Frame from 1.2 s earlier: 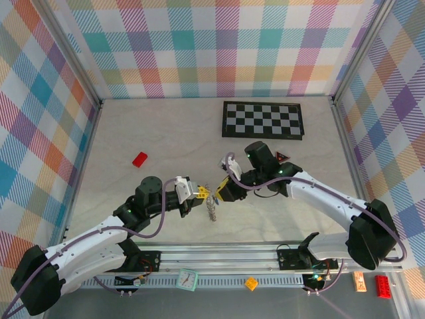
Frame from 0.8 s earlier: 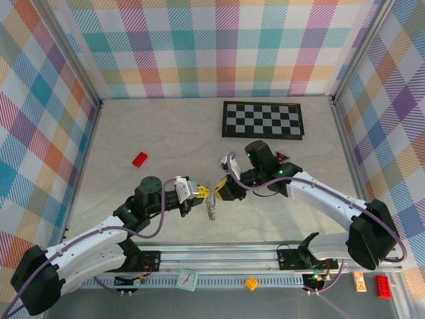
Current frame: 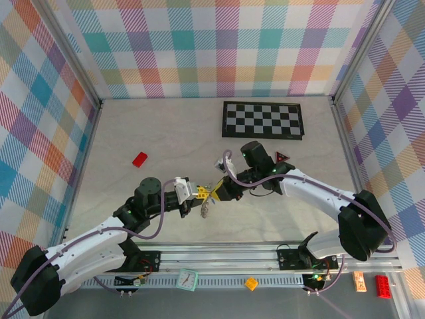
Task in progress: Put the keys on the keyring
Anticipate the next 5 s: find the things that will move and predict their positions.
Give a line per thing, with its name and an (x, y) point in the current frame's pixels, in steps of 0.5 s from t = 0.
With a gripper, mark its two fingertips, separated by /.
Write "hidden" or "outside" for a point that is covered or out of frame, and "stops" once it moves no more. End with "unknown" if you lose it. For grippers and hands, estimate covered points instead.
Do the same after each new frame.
large metal keyring: (207, 201) (208, 202) (212, 203) (212, 202) (211, 203) (213, 203) (209, 199) (164, 197) (174, 200) (184, 202) (190, 203)
robot's left gripper: (209, 193)/(209, 193) (209, 192)/(209, 192) (210, 192)/(210, 192) (210, 192)/(210, 192) (210, 192)/(210, 192) (208, 188)/(211, 195) (167, 161)/(179, 168) (122, 164)/(138, 163) (124, 168)/(142, 166) (126, 170)/(144, 167) (122, 167)/(141, 163)
robot's right gripper: (212, 196)/(213, 194) (219, 201)/(221, 193) (212, 200)/(214, 192) (212, 195)/(213, 192) (214, 192)/(214, 191) (219, 193)/(219, 193) (208, 188)/(208, 188) (177, 186)/(177, 186) (213, 202)/(213, 201) (235, 195)/(237, 188) (271, 160)/(280, 156)

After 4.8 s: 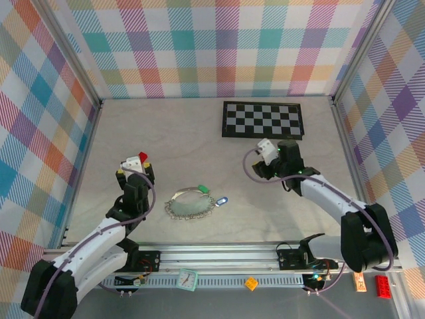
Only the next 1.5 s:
robot's left gripper: (125, 168)/(143, 164) (131, 166)/(148, 164) (137, 159)/(154, 157) (133, 157)/(156, 155)
robot's right gripper: (255, 164)/(263, 158) (278, 154)/(287, 151) (279, 158)/(289, 156) (282, 154)/(294, 153)

